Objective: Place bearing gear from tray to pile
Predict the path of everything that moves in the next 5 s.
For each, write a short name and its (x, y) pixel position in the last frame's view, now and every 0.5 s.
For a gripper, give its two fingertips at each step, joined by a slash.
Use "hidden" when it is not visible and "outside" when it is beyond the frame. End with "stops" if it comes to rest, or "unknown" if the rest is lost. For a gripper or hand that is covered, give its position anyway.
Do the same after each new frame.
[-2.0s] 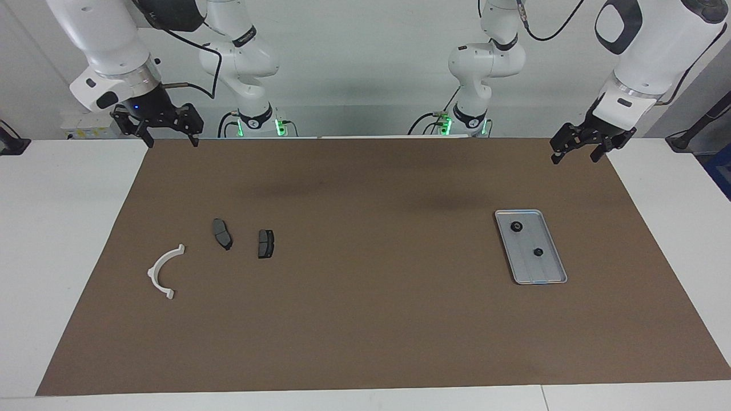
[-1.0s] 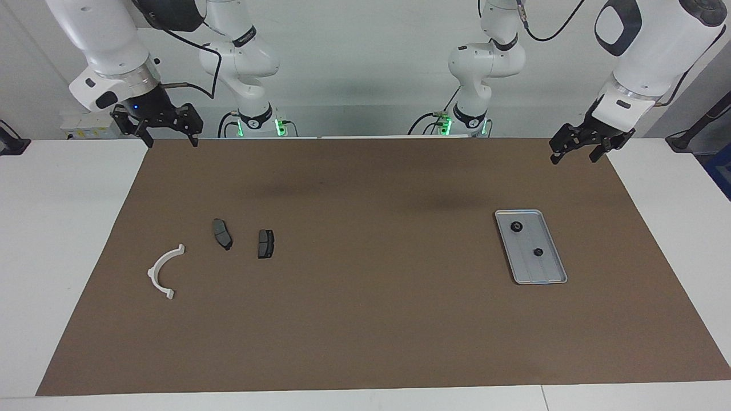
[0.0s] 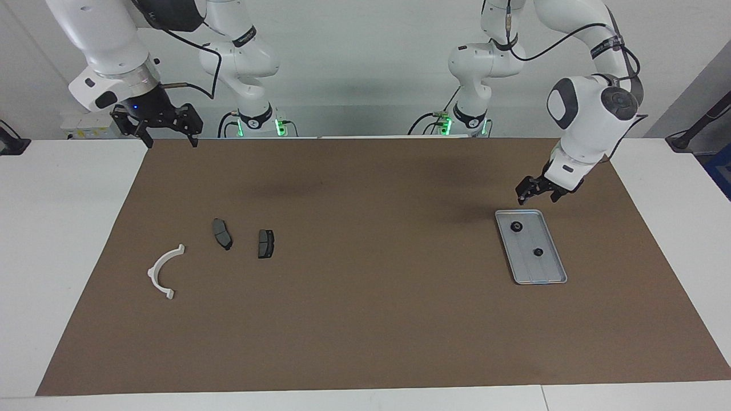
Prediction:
larger black bearing gear: (516, 226) (516, 226) (516, 226) (516, 226) (516, 226) (516, 226) (518, 226) (521, 226) (484, 228) (397, 224) (366, 233)
robot's left gripper: (519, 207)/(549, 204) (511, 226)/(536, 221) (509, 232)/(531, 227) (508, 231)/(529, 226) (507, 230)/(528, 225) (508, 230)/(525, 226) (511, 230)/(521, 228) (518, 230)/(529, 228) (467, 232)/(477, 228) (389, 228)/(400, 223) (362, 238)/(372, 234)

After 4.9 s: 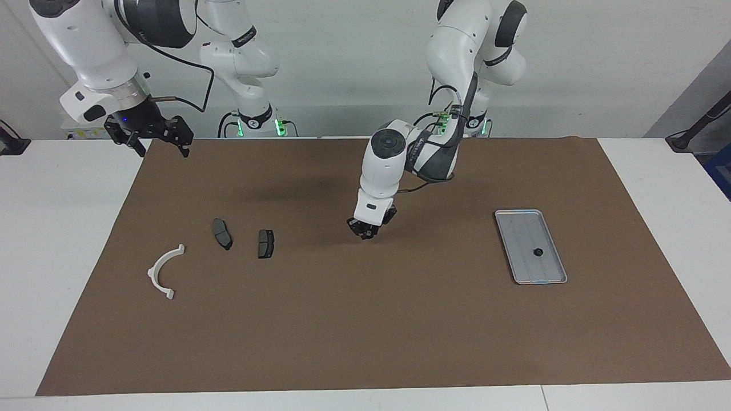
robot's left gripper: (362, 238)/(372, 234) (358, 235)/(368, 230) (360, 235)/(370, 230) (360, 235)/(372, 229) (367, 242)/(391, 226) (407, 243)/(433, 229) (477, 238)/(505, 232) (506, 243)/(534, 241) (522, 248)/(547, 246) (532, 251)/(554, 249) (531, 252)/(551, 250)
robot's right gripper: (144, 154)/(185, 154) (145, 158)/(185, 159) (146, 162)/(186, 162) (148, 165)/(187, 166) (150, 170)/(189, 170) (164, 215)/(204, 214) (249, 237)/(288, 238) (320, 218)/(356, 221) (359, 216)/(392, 219) (355, 225)/(386, 227) (354, 226)/(384, 227)

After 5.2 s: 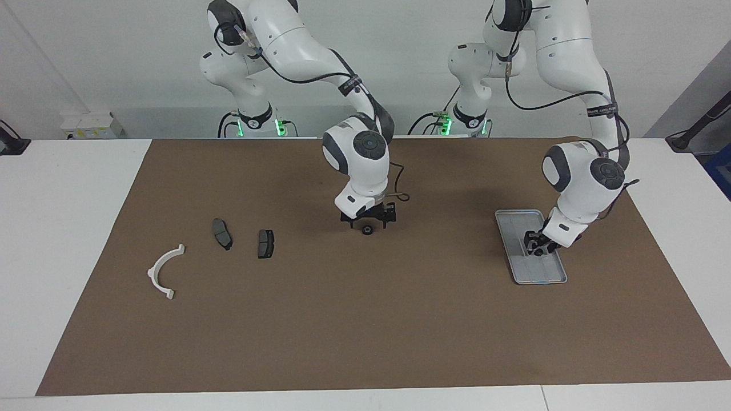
larger black bearing gear: (367, 229) (367, 229) (367, 229) (367, 229) (367, 229) (367, 229) (362, 230) (305, 240) (223, 256) (205, 266) (205, 271)
smaller black bearing gear: (538, 251) (538, 251) (538, 251) (538, 251) (538, 251) (538, 251) (524, 245) (438, 232) (378, 221) (357, 231) (356, 234)
robot's left gripper: (531, 253)/(549, 251) (529, 254)/(548, 253) (530, 255)/(546, 253) (530, 255)/(546, 253) (535, 254)/(543, 254) (534, 252)/(541, 252) (510, 247)/(518, 246) (440, 236)/(447, 233) (363, 222)/(371, 219) (352, 234)/(359, 231) (351, 236)/(358, 233)
robot's right gripper: (353, 227)/(383, 227) (352, 228)/(382, 228) (352, 228)/(382, 228) (353, 228)/(382, 228) (354, 229)/(381, 229) (362, 231)/(373, 231) (359, 232)/(370, 233) (299, 239)/(312, 239) (208, 257)/(222, 254) (196, 269)/(209, 266) (196, 274)/(209, 271)

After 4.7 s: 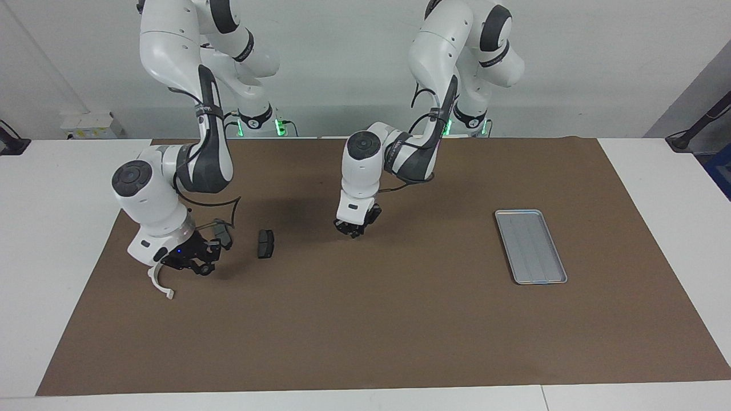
robot's left gripper: (351, 237)/(358, 234) (352, 236)/(359, 233) (352, 237)/(360, 233) (348, 240)/(367, 229) (381, 241)/(405, 224) (469, 209)/(495, 195) (532, 168)/(563, 160) (539, 161)/(572, 157) (545, 160)/(577, 155) (550, 157)/(582, 152) (553, 156)/(585, 152)
robot's right gripper: (198, 271)/(212, 268) (195, 276)/(208, 273) (198, 277)/(210, 273) (197, 277)/(214, 272) (191, 271)/(223, 264) (240, 249)/(273, 247) (309, 223)/(340, 226) (339, 221)/(369, 224) (347, 232)/(375, 234) stops

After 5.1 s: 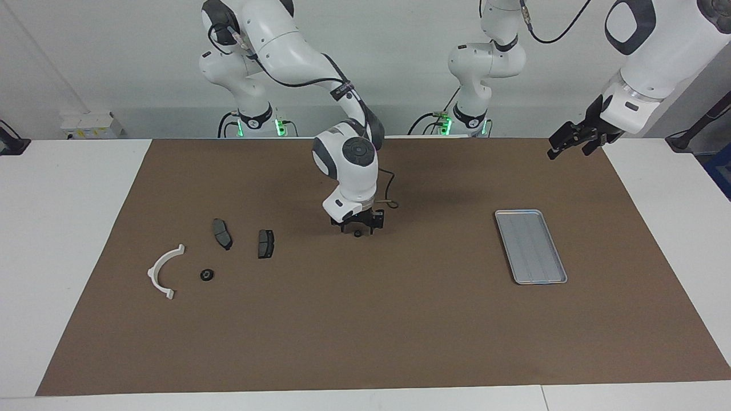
smaller black bearing gear: (358, 233) (358, 233) (358, 233) (322, 245) (262, 260) (230, 272) (234, 273) stops
robot's right gripper: (345, 231)/(369, 233) (345, 232)/(369, 233) (354, 233)/(361, 234) (316, 247)/(324, 247) (237, 264)/(246, 262) (225, 274)/(234, 272) (230, 274)/(239, 272) (231, 273)/(242, 270) (214, 268)/(248, 260) (193, 227)/(232, 220) (165, 154)/(210, 149)

